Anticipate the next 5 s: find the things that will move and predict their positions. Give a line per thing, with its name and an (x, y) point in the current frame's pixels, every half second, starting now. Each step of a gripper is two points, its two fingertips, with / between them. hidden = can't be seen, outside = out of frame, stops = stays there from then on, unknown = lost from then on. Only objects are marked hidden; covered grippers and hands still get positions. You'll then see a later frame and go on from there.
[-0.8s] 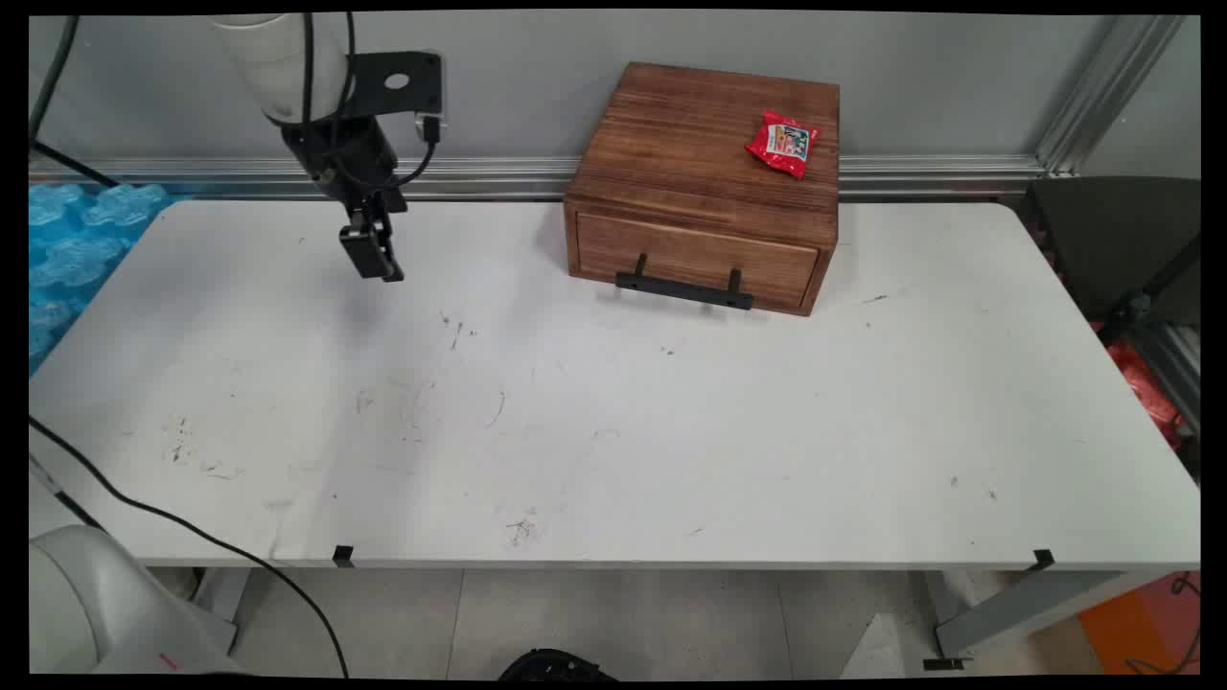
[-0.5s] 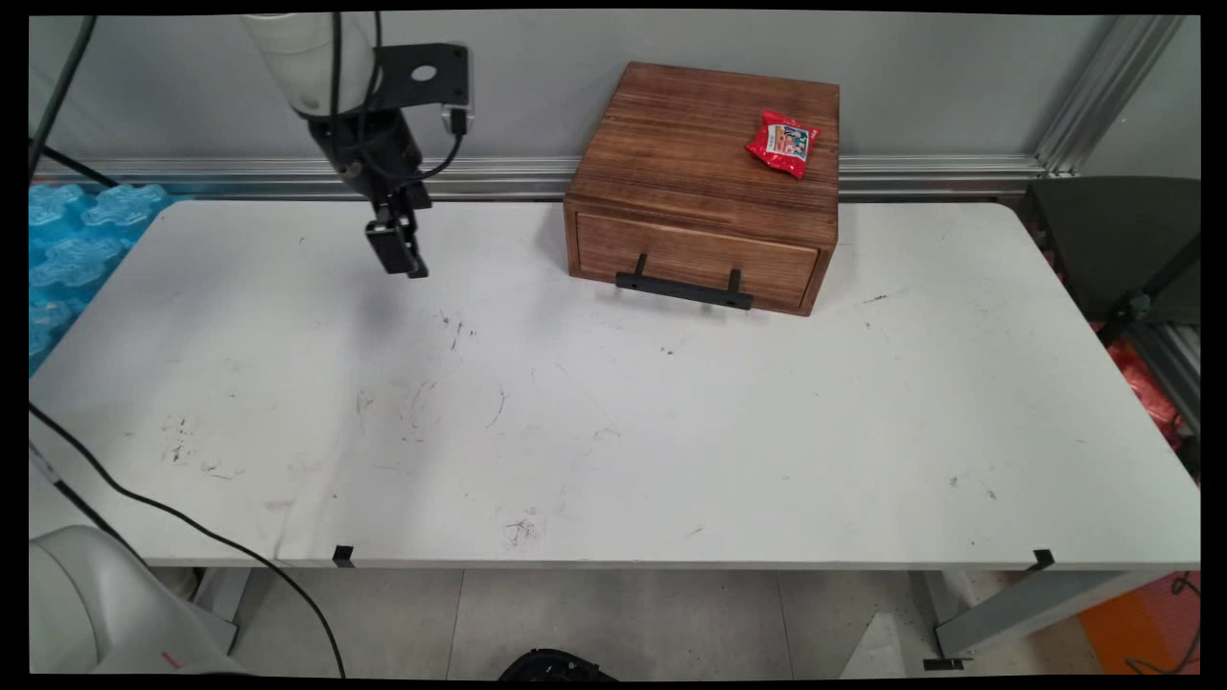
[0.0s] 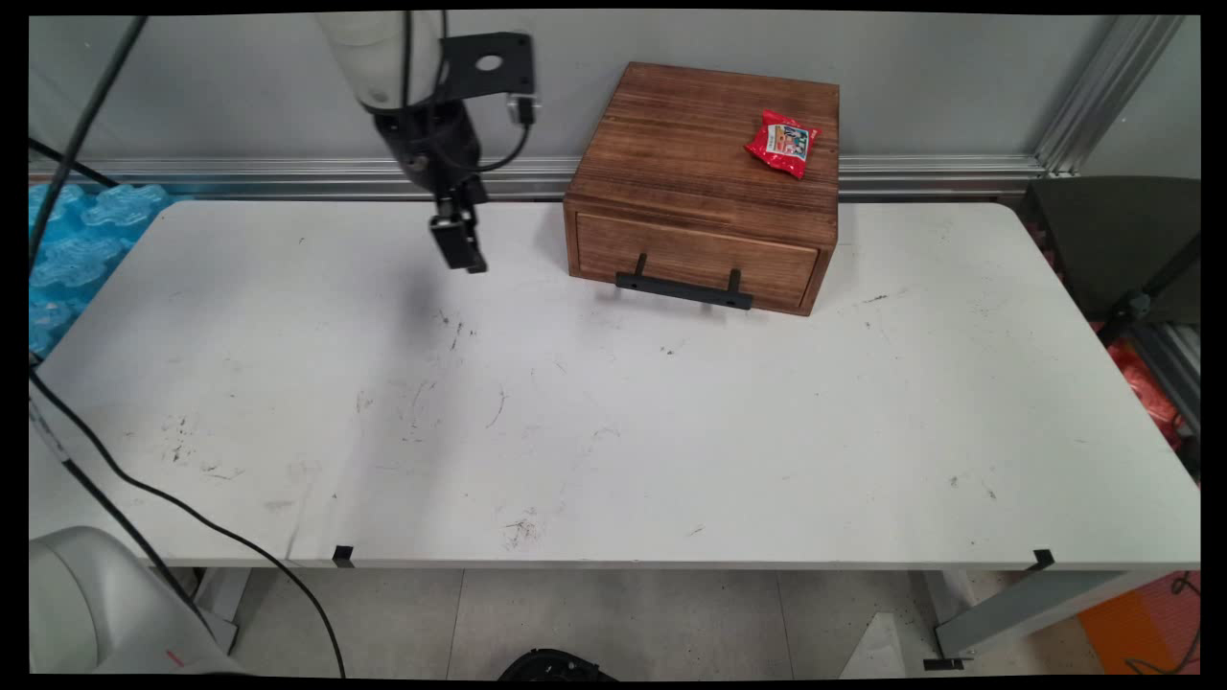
wooden drawer with black handle: (704, 207) (704, 207) (704, 207) (704, 207) (704, 207) (704, 207) (704, 207) (702, 211) (701, 217) (699, 228) (696, 242)
black robot gripper: (475, 270)/(479, 211) (553, 274)/(553, 213) (608, 294)/(607, 231) (639, 314)/(640, 252) (655, 328)/(657, 267) (661, 340)/(665, 278) (661, 349)/(665, 286) (661, 355)/(666, 290) (660, 362)/(666, 297) (657, 375)/(664, 310) (655, 397)/(662, 330)

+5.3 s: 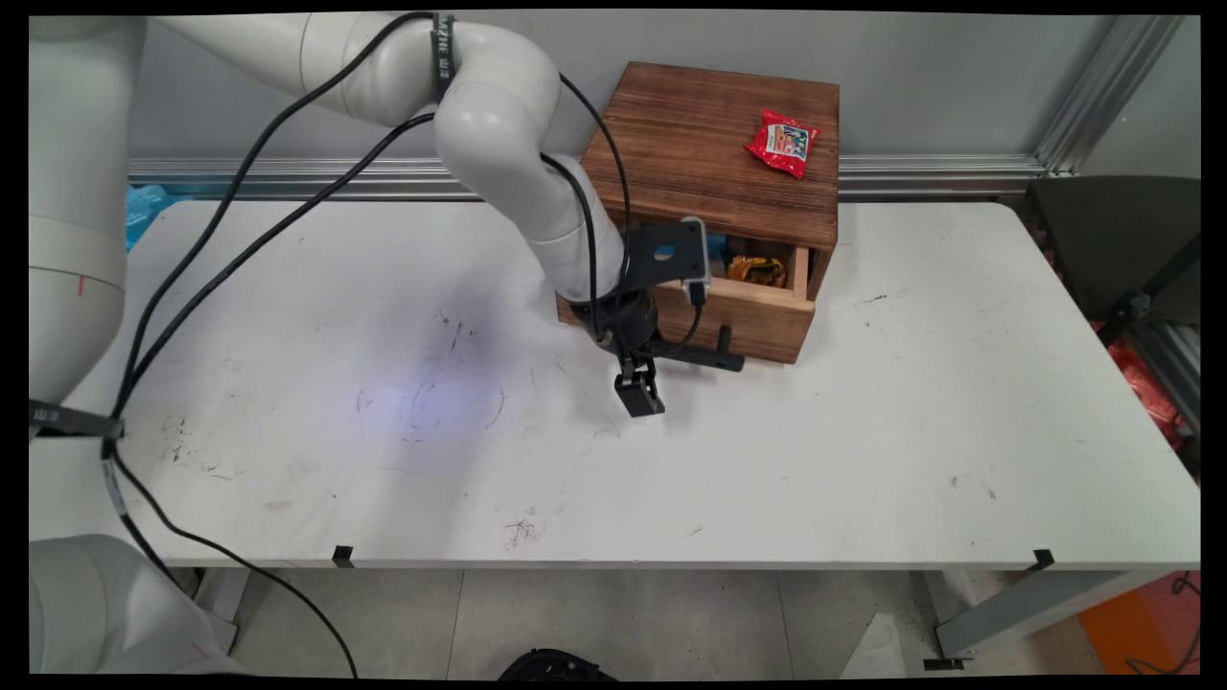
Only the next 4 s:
wooden drawer with black handle: (694, 251) (690, 269) (686, 285) (684, 298) (682, 311) (677, 328) (673, 343) (670, 355) (668, 364)
blue cardboard box: (683, 236) (678, 250) (675, 264) (672, 276) (669, 288) (665, 303) (661, 317) (659, 328) (656, 335)
yellow toy excavator: (757, 274) (753, 292) (751, 308) (749, 321) (747, 334) (744, 352) (741, 370) (740, 383) (738, 392)
black robot gripper: (654, 410)/(661, 341) (647, 437)/(655, 364) (637, 463)/(649, 384) (630, 481)/(643, 400) (624, 501)/(638, 418) (618, 525)/(632, 439) (611, 551)/(625, 462) (608, 571)/(623, 480) (609, 586)/(625, 493)

